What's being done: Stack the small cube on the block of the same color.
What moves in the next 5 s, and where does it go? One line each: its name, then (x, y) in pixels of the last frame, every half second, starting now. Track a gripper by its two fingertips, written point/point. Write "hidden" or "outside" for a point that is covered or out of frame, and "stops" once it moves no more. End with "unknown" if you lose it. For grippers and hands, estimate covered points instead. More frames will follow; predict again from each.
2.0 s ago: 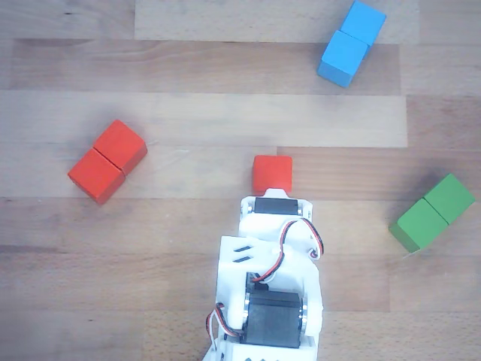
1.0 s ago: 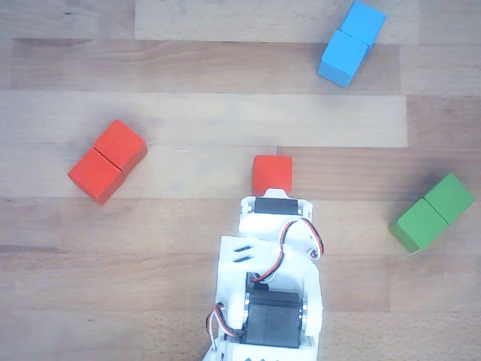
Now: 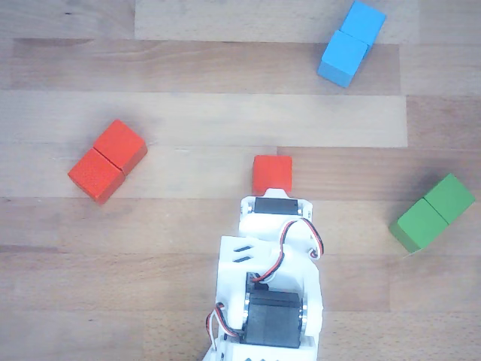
white robot gripper: (275, 200)/(274, 211) (275, 200)/(274, 211) (275, 200)/(274, 211) (275, 198)/(274, 208) (285, 144)/(284, 155) (290, 108)/(289, 124) (285, 128)/(284, 160) (280, 135)/(279, 189) (277, 141)/(277, 199) (274, 144)/(275, 202) (274, 144)/(274, 199)

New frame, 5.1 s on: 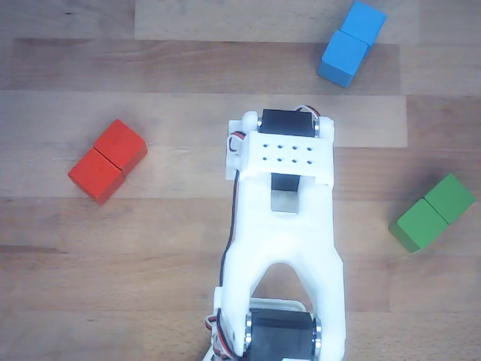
white robot gripper: (274, 144)/(274, 198) (274, 149)/(273, 197) (274, 155)/(273, 195) (274, 153)/(274, 192) (265, 123)/(271, 166) (150, 116)/(177, 154) (79, 124)/(116, 156) (82, 126)/(118, 157) (96, 140)/(129, 170) (102, 145)/(133, 174) (93, 131)/(124, 160)

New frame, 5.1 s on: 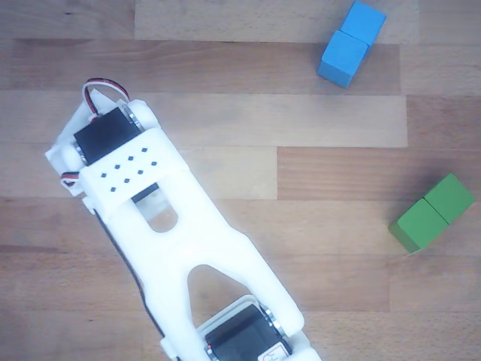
white robot gripper: (91, 129)/(123, 157) (91, 129)/(123, 157) (92, 129)/(123, 157) (66, 115)/(123, 157) (66, 86)/(127, 144) (125, 51)/(164, 127) (231, 38)/(240, 131) (282, 63)/(275, 160) (287, 98)/(278, 186) (287, 120)/(277, 201) (283, 162)/(278, 207)

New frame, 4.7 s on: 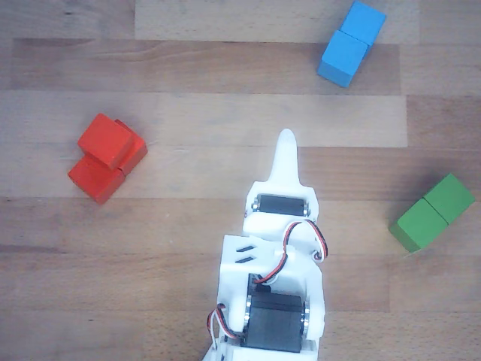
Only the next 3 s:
white robot gripper: (286, 129)/(277, 207) (281, 183)/(278, 207) (275, 195)/(274, 206) stops

